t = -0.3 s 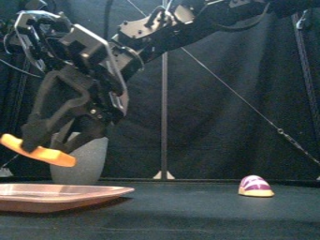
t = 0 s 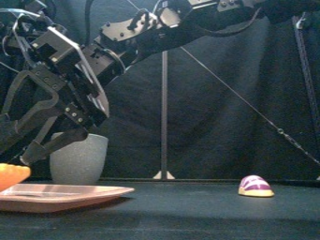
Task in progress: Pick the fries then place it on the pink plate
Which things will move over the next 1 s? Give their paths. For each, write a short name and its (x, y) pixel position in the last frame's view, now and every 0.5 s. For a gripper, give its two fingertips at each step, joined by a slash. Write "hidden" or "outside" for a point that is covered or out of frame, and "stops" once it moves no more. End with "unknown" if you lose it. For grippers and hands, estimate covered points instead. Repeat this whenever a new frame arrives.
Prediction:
yellow-orange toy fries: (7, 177) (6, 190) (6, 190)
right gripper: (0, 155)/(23, 163) (22, 152)/(45, 160) (104, 107)/(111, 121)

